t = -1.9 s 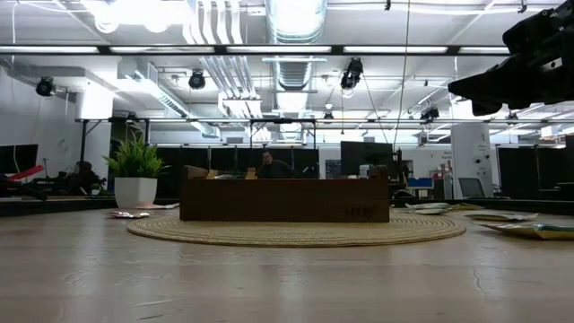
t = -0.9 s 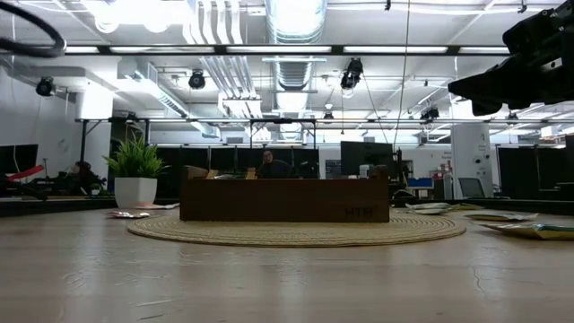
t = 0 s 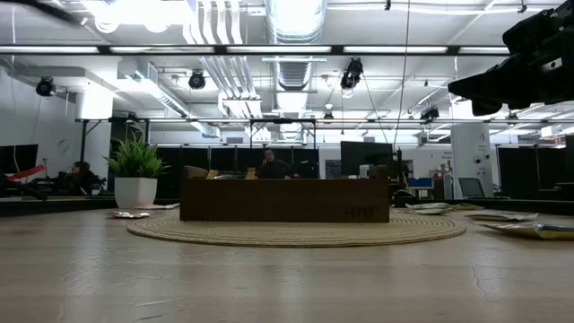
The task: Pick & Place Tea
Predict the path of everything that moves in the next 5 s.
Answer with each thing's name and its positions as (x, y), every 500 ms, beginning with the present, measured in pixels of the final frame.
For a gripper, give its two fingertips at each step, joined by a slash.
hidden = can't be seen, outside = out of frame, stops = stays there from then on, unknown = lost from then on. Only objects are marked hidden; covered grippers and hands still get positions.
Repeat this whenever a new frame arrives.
orange tea packet: hidden (60, 161) (191, 144) (220, 131) (227, 146) (232, 163) (232, 172) (233, 174) (236, 172) (241, 170) (236, 171)
robot's left gripper: outside (79, 150)/(79, 150) (194, 142)/(194, 142) (226, 121)/(226, 121) (229, 150)/(229, 150) (233, 169)/(233, 169) (229, 182)/(229, 183) (231, 175)/(231, 183) (232, 170)/(232, 183) (250, 152)/(251, 164) (230, 168)/(229, 180)

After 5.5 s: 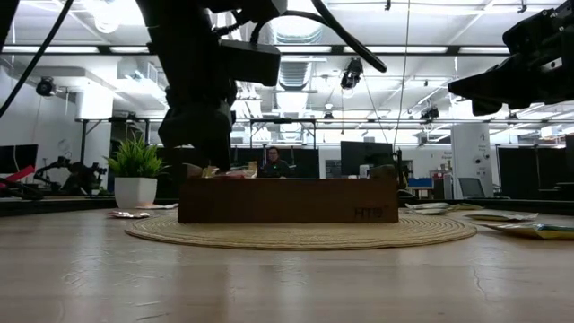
robot's left gripper: (231, 156)/(231, 167) (238, 158)/(240, 169) (236, 177)/(236, 190) (255, 145)/(258, 156) (227, 174)/(227, 187) (248, 153)/(250, 164) (222, 130)/(226, 137) (96, 164)/(81, 171) outside outside outside

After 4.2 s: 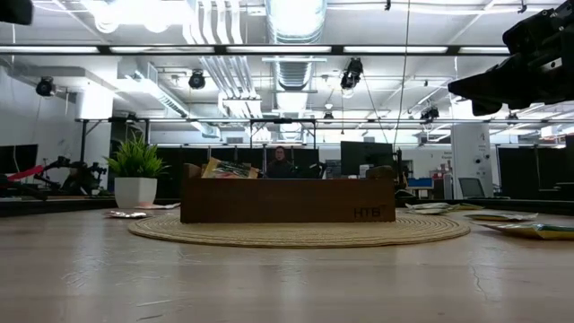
orange tea packet: hidden hidden hidden hidden hidden (58, 159) (197, 65) (233, 80) (241, 115) (234, 143) (227, 163)
robot's left gripper: outside outside outside outside outside (20, 142)/(20, 142) (206, 42)/(206, 42) (231, 88)/(231, 88) (239, 119)/(239, 120) (238, 134)/(238, 134) (219, 167)/(219, 168)

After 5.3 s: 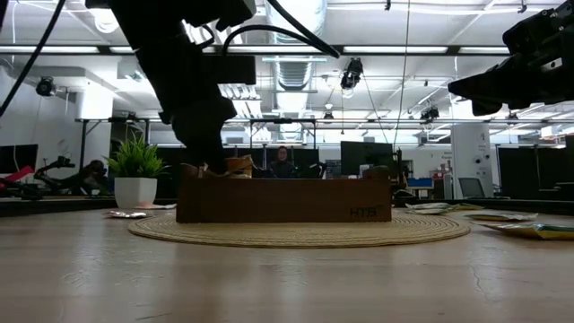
orange tea packet: (225, 176) (225, 176) (224, 176) (222, 175) (228, 173) (215, 175) (212, 176) (219, 176) (222, 175) (221, 175) (219, 172)
orange tea packet: (228, 168) (228, 168) (228, 167) (224, 171) (231, 170) (213, 174) (211, 175) (218, 176) stops
round woven placemat: (300, 228) (300, 228) (299, 229) (299, 231) (300, 231) (287, 230) (289, 230) (298, 231) stops
robot's left gripper: (227, 167)/(228, 168) (227, 167)/(228, 168) (230, 160)/(233, 165) (221, 174)/(228, 175) (237, 150)/(246, 149) (203, 178)/(209, 183) (215, 179)/(221, 182) (222, 163)/(228, 165) (236, 171)/(242, 174) (234, 180)/(240, 185) (246, 145)/(253, 148)

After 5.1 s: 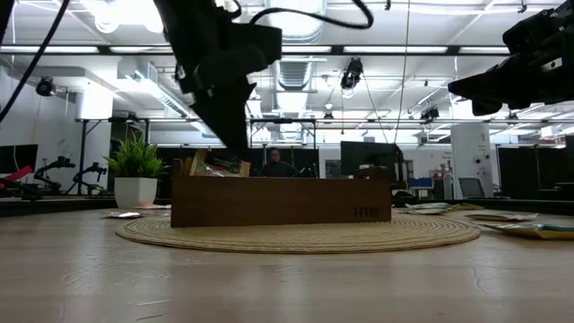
orange tea packet: (122, 214) (122, 214) (122, 214) (122, 214) (122, 214) (126, 213) (131, 211) (135, 209) (175, 154) (214, 108) (241, 81)
robot's left gripper: (242, 150)/(249, 152) (229, 113)/(238, 114) (166, 123)/(177, 124) (96, 169)/(112, 166) (116, 185)/(131, 183) (118, 205)/(133, 204) (115, 218)/(125, 219) (137, 204)/(138, 205) (169, 150)/(170, 150) (199, 110)/(200, 110) (234, 82)/(234, 81)

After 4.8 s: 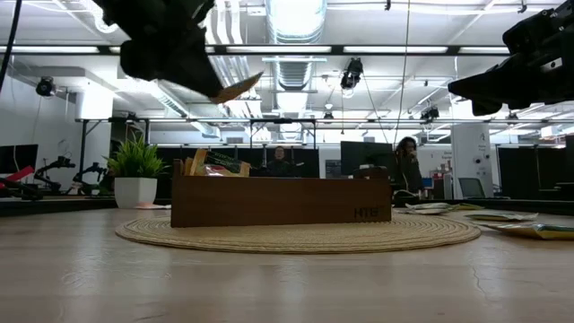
orange tea packet: (237, 89) (248, 69) (261, 66) (274, 64) (287, 55) (297, 48) hidden hidden hidden hidden (220, 81)
robot's left gripper: (226, 88)/(226, 88) (238, 72)/(238, 71) (234, 34)/(235, 33) (255, 85)/(256, 83) (272, 115)/(273, 113) (266, 35)/(267, 34) outside outside outside outside (209, 87)/(209, 87)

